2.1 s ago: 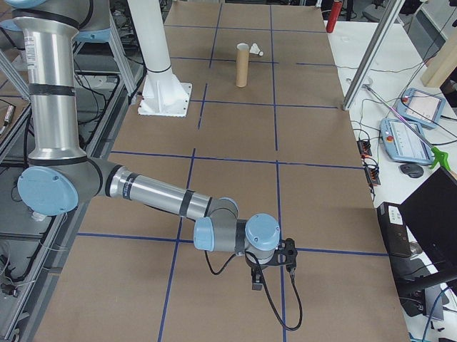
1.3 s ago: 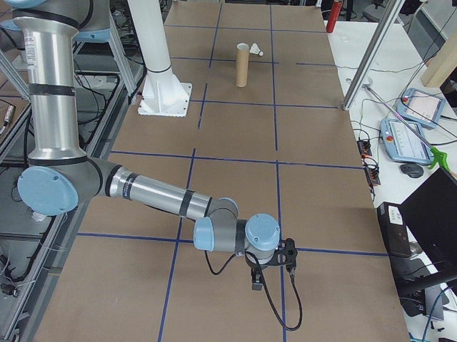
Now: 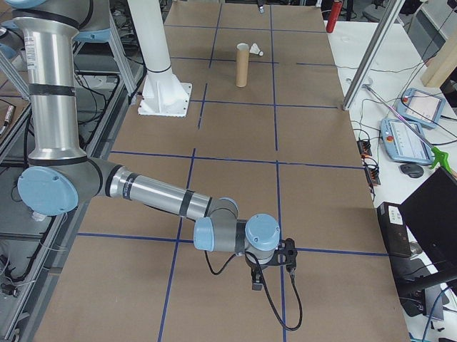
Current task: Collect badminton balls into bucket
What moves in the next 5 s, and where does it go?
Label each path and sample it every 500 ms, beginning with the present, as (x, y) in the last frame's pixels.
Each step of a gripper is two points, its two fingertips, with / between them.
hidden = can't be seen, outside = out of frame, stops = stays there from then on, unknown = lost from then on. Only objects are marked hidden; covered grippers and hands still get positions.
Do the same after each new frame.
white shuttlecock: (256, 50) (256, 50) (256, 50) (256, 50) (256, 50) (256, 49) (253, 45) (250, 42) (249, 37) (254, 31) (255, 22)
left gripper: (261, 12)/(263, 12) (256, 26)/(261, 24) (251, 39)/(259, 36) (253, 41)/(259, 39) (255, 43)/(258, 42) (256, 44)/(257, 44) (253, 41)/(255, 41) (250, 39)/(252, 38) (249, 35)/(251, 35) (255, 29)/(257, 29) (256, 21)/(258, 21)

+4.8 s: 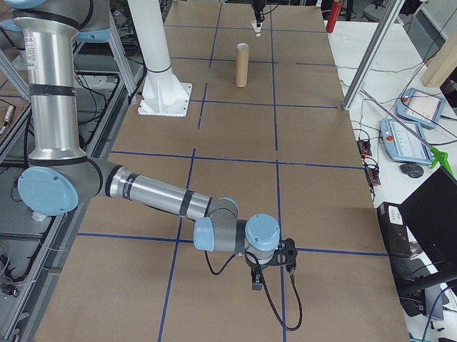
white shuttlecock: (257, 28) (253, 17) (249, 22) (245, 28) (242, 35) (243, 48) stops
left gripper: (258, 26)/(260, 26) (254, 16)/(256, 15) (251, 22)/(253, 21) (248, 29)/(249, 28) (245, 37)/(246, 35) (246, 41)/(247, 34) (255, 33)/(256, 27) (264, 25)/(264, 19) (268, 20)/(269, 15) outside outside

